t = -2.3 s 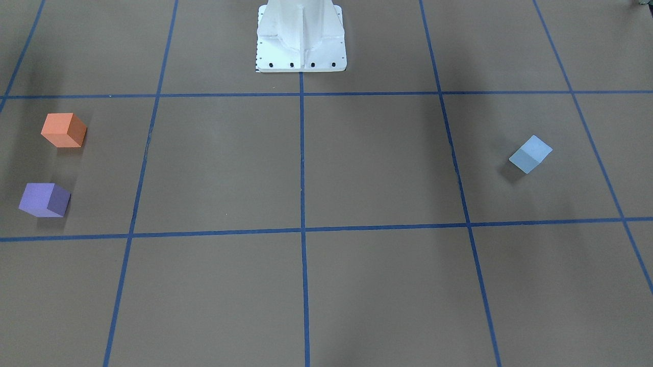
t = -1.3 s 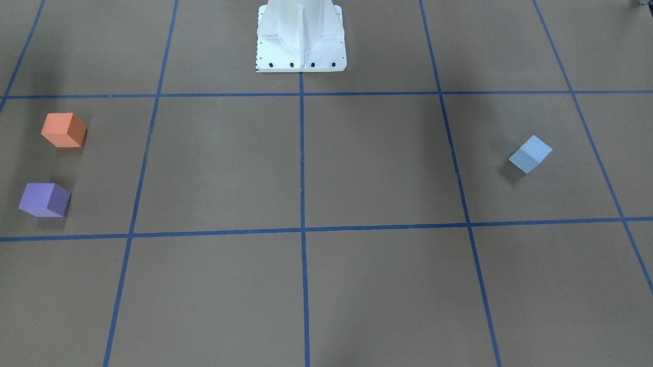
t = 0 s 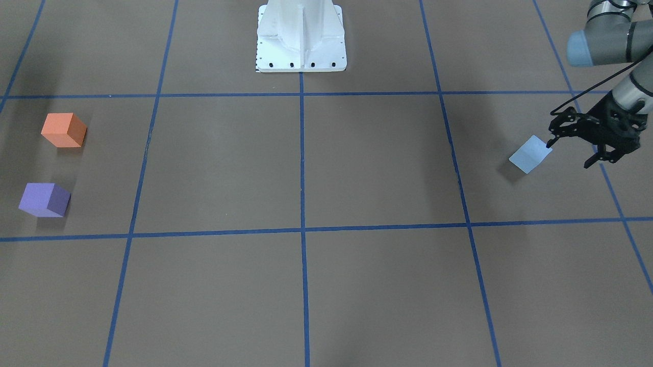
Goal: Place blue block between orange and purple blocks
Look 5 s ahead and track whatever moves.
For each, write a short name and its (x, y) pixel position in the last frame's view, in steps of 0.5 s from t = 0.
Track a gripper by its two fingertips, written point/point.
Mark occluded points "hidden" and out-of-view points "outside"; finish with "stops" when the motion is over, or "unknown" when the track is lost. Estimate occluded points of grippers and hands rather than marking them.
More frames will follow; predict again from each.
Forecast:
light blue block: (531, 154) (530, 153) (529, 153) (524, 152) (492, 153) (461, 153) (423, 155) (371, 160) (319, 164) (307, 165) (306, 165)
robot's left gripper: (587, 166)/(551, 147) (548, 164)/(516, 145) (541, 159)/(511, 140) (543, 159)/(514, 141) (536, 159)/(514, 146) (504, 157)/(484, 148) (423, 152)/(401, 147) (333, 157)/(312, 157) (317, 163)/(292, 164) (319, 162)/(282, 161) (377, 155)/(336, 148)

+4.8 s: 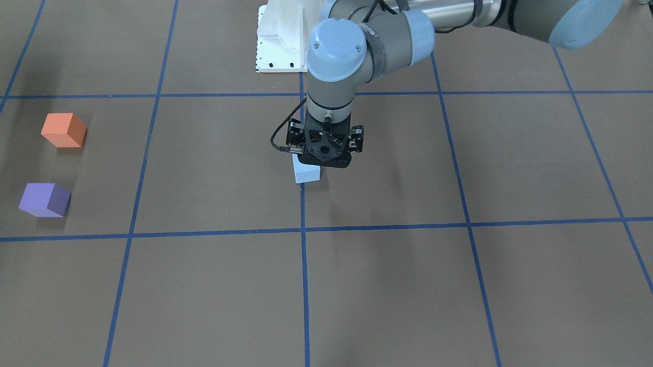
light blue block: (306, 165) (306, 165) (306, 165) (306, 165) (306, 165) (306, 165) (306, 165) (306, 165) (239, 165) (160, 165) (81, 165)
robot's left gripper: (343, 157)/(304, 153) (481, 159)/(433, 150) (607, 150)/(555, 151) outside/(641, 127) outside outside outside stops
robot's right gripper: outside (19, 131)/outside (131, 134)/(94, 146) (238, 118)/(195, 125) (299, 128)/(259, 131) (318, 143)/(281, 145) (326, 158)/(291, 160) (323, 160)/(294, 163) (312, 166)/(290, 168) (218, 170)/(191, 172) (104, 160)/(77, 161)

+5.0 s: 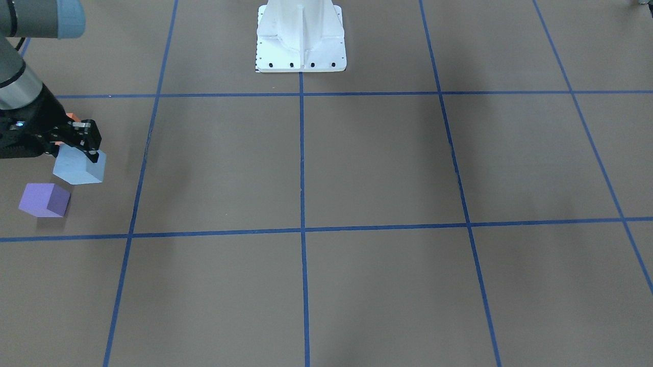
light blue block: (80, 165) (34, 147) (40, 155) (48, 161) (54, 164) stops
robot's right gripper: (102, 160)/(75, 161) (52, 143)/(29, 142) (57, 154)/(36, 153) (72, 161)/(50, 160) (78, 162)/(45, 161) (23, 156)/outside outside outside stops

